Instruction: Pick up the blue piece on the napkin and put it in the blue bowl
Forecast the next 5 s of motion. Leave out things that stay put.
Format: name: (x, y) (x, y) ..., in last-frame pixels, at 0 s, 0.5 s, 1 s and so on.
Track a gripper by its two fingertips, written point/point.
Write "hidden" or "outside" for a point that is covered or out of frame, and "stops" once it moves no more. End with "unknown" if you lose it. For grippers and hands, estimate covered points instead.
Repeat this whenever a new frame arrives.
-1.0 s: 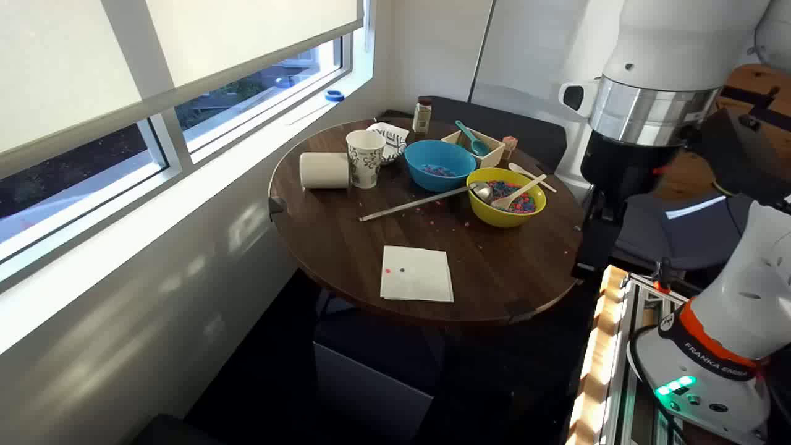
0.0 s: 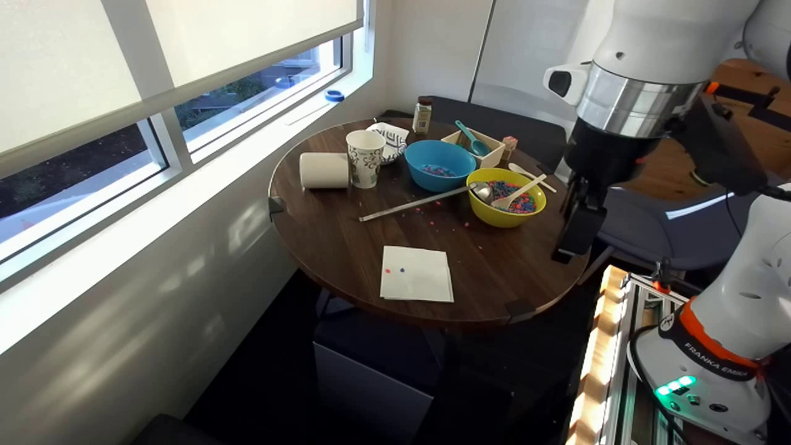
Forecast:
gripper: (565, 213)/(559, 256) (463, 202)/(464, 245) (431, 232)/(435, 271) (420, 254)/(422, 277) (408, 257)/(409, 271) (401, 260)/(402, 273) (400, 264)/(400, 274) (400, 264)/(400, 267) (411, 215)/(410, 218) (457, 165)/(456, 167) (468, 119)/(465, 121)

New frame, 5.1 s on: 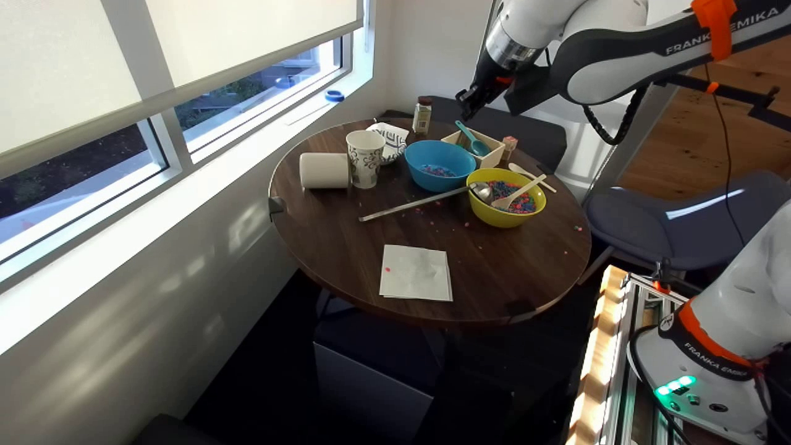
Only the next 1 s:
gripper: (468, 116)/(465, 117) (459, 110)/(439, 120) (457, 130)/(433, 150)

